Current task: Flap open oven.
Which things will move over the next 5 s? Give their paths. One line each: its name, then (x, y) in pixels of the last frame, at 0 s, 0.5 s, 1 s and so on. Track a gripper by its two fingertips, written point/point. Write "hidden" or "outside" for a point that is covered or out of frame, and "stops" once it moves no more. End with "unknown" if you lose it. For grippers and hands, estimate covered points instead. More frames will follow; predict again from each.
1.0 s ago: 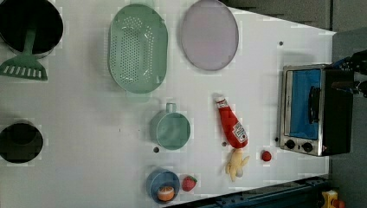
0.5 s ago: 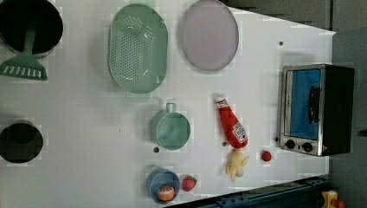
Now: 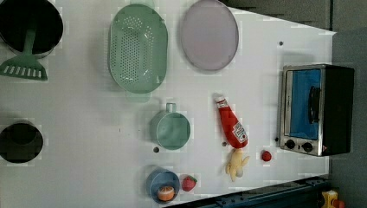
blue oven door with black handle: (304, 105) (304, 105) (304, 105) (304, 105) (304, 105) (304, 105) (304, 105) (296, 104) (287, 104) (278, 103) (274, 103)
robot gripper: outside (344, 134)/(347, 137) (350, 119)/(353, 120) (337, 111)/(341, 111) (320, 108)/(324, 109) (313, 108)/(317, 109) (310, 107)/(315, 108) (295, 105)/(300, 106) (279, 104)/(284, 105) (267, 102)/(271, 104) (257, 96)/(262, 99)

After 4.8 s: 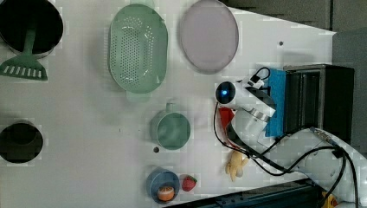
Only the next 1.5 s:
robot gripper: (259, 101)/(263, 103) (254, 89)/(260, 93) (252, 76)/(259, 83) (284, 69)/(290, 75)

